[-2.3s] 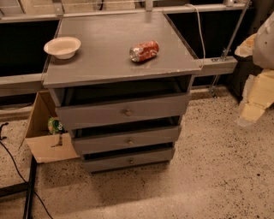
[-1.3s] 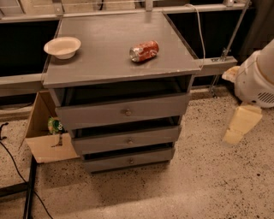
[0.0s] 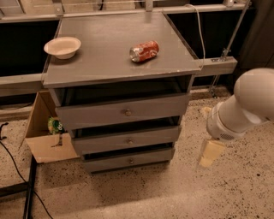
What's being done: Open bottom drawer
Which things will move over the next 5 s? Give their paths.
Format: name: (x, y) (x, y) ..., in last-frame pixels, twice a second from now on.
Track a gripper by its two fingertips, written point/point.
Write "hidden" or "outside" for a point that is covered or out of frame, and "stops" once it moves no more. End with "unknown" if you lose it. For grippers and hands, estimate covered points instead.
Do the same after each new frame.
robot gripper with yellow fingers: (203, 110)/(203, 166) (196, 122)/(194, 173) (189, 133)/(186, 180) (184, 142)/(180, 185) (183, 145)/(178, 187) (181, 149)/(176, 189) (172, 155)/(171, 191) (164, 155)/(165, 187) (161, 155)/(163, 187) (160, 155)/(162, 187) (156, 154)/(159, 186)

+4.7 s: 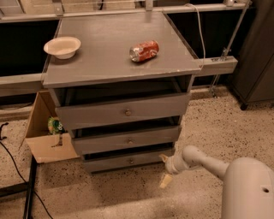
robot gripper with yellow fingers: (160, 155)/(161, 187) (155, 153)/(158, 185) (152, 151)/(155, 183) (150, 149)/(153, 180) (150, 147)/(153, 177) (151, 146)/(153, 174) (151, 146)/(152, 173) (152, 147)/(152, 174) (152, 148)/(153, 176) (153, 151)/(154, 178) (155, 155)/(155, 180)

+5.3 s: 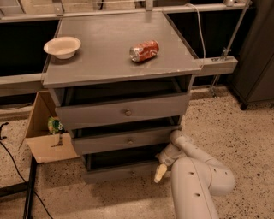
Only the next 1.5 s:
gray wooden drawer: (130, 164) (130, 166) (131, 168) (131, 169)
robot gripper with yellow fingers: (155, 157)/(156, 182) (158, 161)/(159, 184) (159, 164)/(161, 186) (160, 166)/(162, 187)

